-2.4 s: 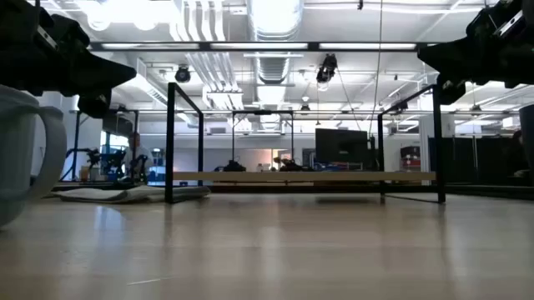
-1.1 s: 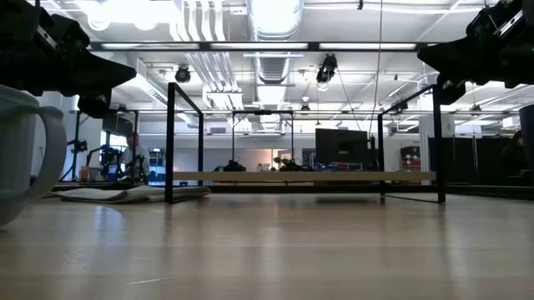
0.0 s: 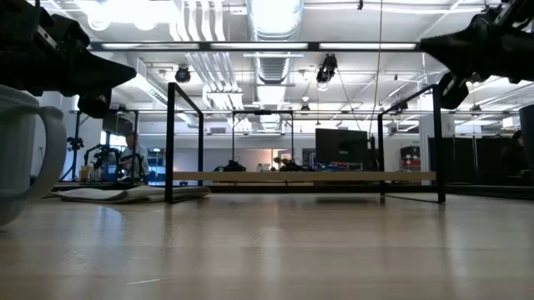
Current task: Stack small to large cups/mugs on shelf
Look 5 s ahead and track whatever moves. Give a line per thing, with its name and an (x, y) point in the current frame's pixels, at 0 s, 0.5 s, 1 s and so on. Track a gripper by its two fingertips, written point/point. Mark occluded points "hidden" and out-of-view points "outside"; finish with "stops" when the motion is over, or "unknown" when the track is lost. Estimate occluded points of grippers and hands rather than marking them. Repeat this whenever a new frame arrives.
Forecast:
robot's left gripper: (135, 81)/(135, 81) (141, 43)/(141, 43) outside outside outside outside outside outside outside outside outside
robot's right gripper: (418, 43)/(418, 43) outside outside outside outside outside outside outside outside outside outside

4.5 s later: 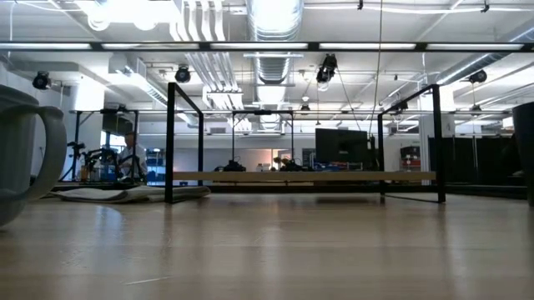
clear glass mug: hidden hidden hidden hidden hidden hidden hidden (328, 56) (285, 98) (271, 116) (259, 118)
robot's right gripper: outside outside outside outside outside outside (408, 16)/(408, 16) (341, 46)/(341, 46) (301, 85)/(301, 85) (288, 102)/(288, 102) (278, 105)/(278, 105)

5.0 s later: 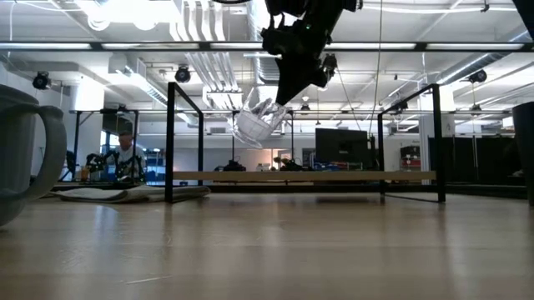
clear glass mug: (259, 118) (248, 116) (258, 123) (253, 129) (237, 121) (219, 128) (234, 136) (232, 138) (231, 140) (224, 142) (222, 144)
robot's right gripper: (278, 105)/(278, 105) (268, 105)/(268, 105) (276, 111)/(276, 111) (273, 116)/(273, 116) (259, 110)/(259, 110) (244, 120)/(244, 120) (255, 122)/(255, 122) (243, 123)/(243, 123) (247, 126)/(247, 126) (240, 121)/(240, 121) (237, 120)/(240, 122)

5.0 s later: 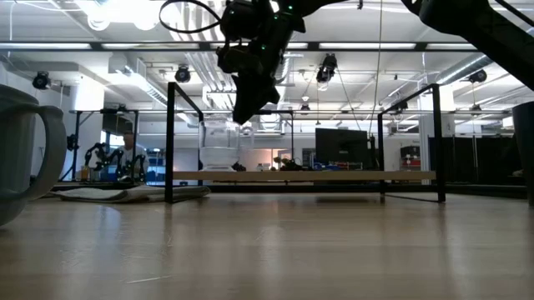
white ceramic mug: (17, 153) (17, 153) (17, 153) (17, 153) (17, 153) (19, 154) (22, 154) (85, 99) (187, 8) (198, 6) (210, 4)
robot's left gripper: outside outside outside outside (21, 53)/(20, 53) (28, 61)/(9, 50) (28, 110)/(7, 103) (67, 85)/(67, 85) outside outside outside
robot's right gripper: (237, 120)/(240, 122) (262, 83)/(265, 87) (309, 10)/(309, 17) outside outside outside outside outside outside outside outside

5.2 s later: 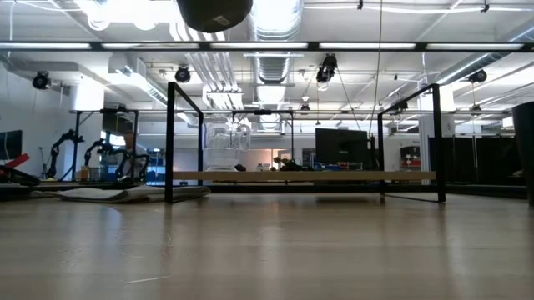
white ceramic mug: (214, 3) (245, 9) (276, 15) (277, 68) (278, 121) (270, 129) (274, 129) (277, 135) (281, 142) (288, 143) (290, 144)
robot's left gripper: outside outside outside (278, 79)/(278, 79) (274, 108)/(274, 108) (268, 104)/(268, 104) (272, 103)/(272, 103) (272, 115)/(272, 115) (278, 116)/(278, 116) (280, 116)/(280, 115) (279, 104)/(280, 103)

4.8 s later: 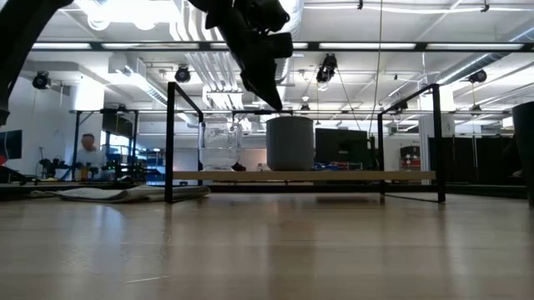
white ceramic mug: (290, 143) (290, 144) (290, 144) (290, 144) (290, 144) (293, 144) (300, 142) (308, 143) (308, 143) (306, 143) (299, 144)
robot's left gripper: (279, 108)/(280, 107) (278, 104)/(279, 102) (262, 116)/(263, 116) (262, 124)/(262, 124) (258, 134)/(258, 134) (258, 136)/(258, 136) (281, 122)/(281, 122) (306, 107)/(306, 107) (302, 116)/(302, 116) (297, 123)/(297, 123) (288, 126)/(288, 126)

